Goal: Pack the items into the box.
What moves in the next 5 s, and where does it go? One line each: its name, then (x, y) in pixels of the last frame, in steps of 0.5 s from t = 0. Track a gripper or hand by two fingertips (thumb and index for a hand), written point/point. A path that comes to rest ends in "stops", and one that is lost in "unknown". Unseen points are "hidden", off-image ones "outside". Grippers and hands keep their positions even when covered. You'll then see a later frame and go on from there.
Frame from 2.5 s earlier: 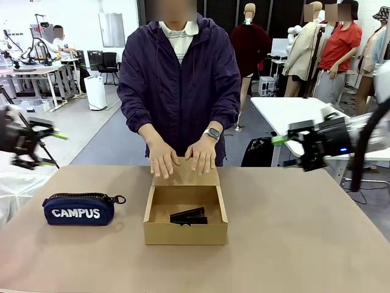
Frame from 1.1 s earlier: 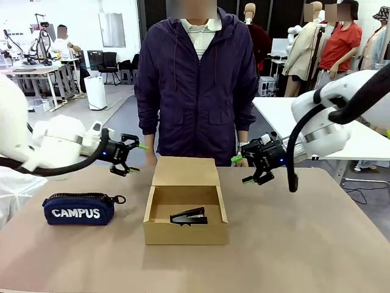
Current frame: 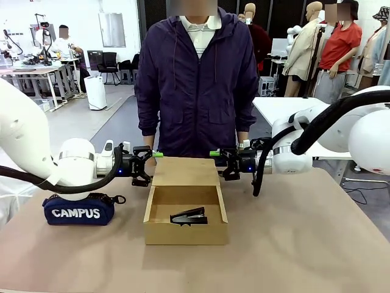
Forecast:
brown cardboard box with hinged lid: (185, 202) (185, 198) (185, 192) (185, 189) (185, 189) (185, 189) (185, 191) (186, 195) (185, 201) (185, 203) (184, 208)
robot's left gripper: (163, 156)/(161, 177) (165, 158)/(163, 176) (163, 155)/(162, 165) (160, 139)/(159, 149) (159, 139)/(158, 148) (162, 135)/(162, 143) (159, 153)/(161, 158) (162, 157)/(163, 158) (165, 184)/(166, 182) (163, 181)/(164, 178) (158, 179)/(160, 174)
robot's right gripper: (213, 173)/(211, 154) (209, 171)/(206, 156) (207, 163)/(206, 155) (207, 156)/(206, 148) (208, 156)/(209, 148) (207, 156)/(207, 148) (205, 159)/(206, 152) (205, 181)/(206, 178) (206, 181)/(206, 182) (204, 182)/(205, 183) (210, 180)/(212, 184)

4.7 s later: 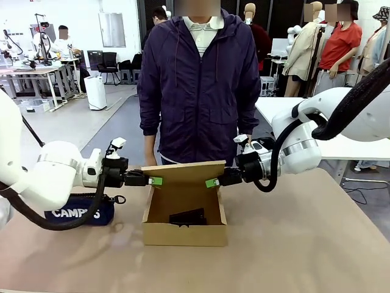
brown cardboard box with hinged lid: (184, 204) (184, 210) (184, 215) stops
hand on the left: (157, 167)/(154, 174) (158, 167)/(154, 174) (158, 167)/(154, 174) (159, 167)/(155, 174) (160, 167)/(156, 174) (160, 167)/(157, 174) (161, 167)/(158, 174) (164, 167)/(160, 174) (165, 167)/(161, 174) (170, 157)/(165, 161) (157, 197)/(146, 212)
hand on the right: (238, 168)/(242, 175) (239, 168)/(243, 175) (240, 167)/(243, 175) (240, 168)/(244, 175) (241, 168)/(244, 175) (242, 168)/(245, 175) (243, 168)/(246, 175) (245, 168)/(248, 175) (246, 167)/(249, 174) (229, 158)/(233, 162) (213, 193)/(216, 211)
robot's left gripper: (163, 181)/(164, 178) (148, 173)/(148, 167) (115, 149)/(110, 145) (142, 159)/(140, 152) (169, 191)/(167, 178) (172, 194)/(170, 183) (159, 163)/(158, 158) (117, 149)/(118, 159) (73, 126)/(78, 142) (85, 130)/(90, 146) (84, 130)/(89, 145)
robot's right gripper: (204, 182)/(206, 184) (220, 178)/(223, 183) (243, 167)/(243, 172) (219, 166)/(213, 175) (210, 184)/(203, 196) (210, 184)/(202, 196) (211, 167)/(206, 172) (256, 159)/(261, 141) (300, 169)/(305, 146) (296, 169)/(301, 145) (296, 169)/(301, 145)

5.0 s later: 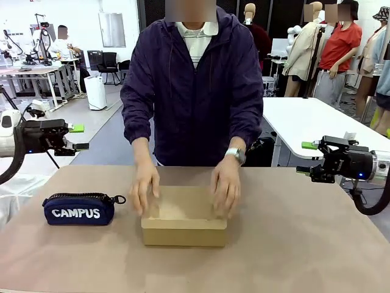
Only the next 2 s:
hand on the left: (157, 197)/(146, 212) (155, 213)/(152, 222) (154, 196)/(152, 204) (154, 179)/(151, 186) (154, 165)/(151, 171)
hand on the right: (213, 193)/(216, 211) (211, 210)/(212, 219) (217, 194)/(219, 202) (223, 179)/(226, 186) (227, 166)/(231, 172)

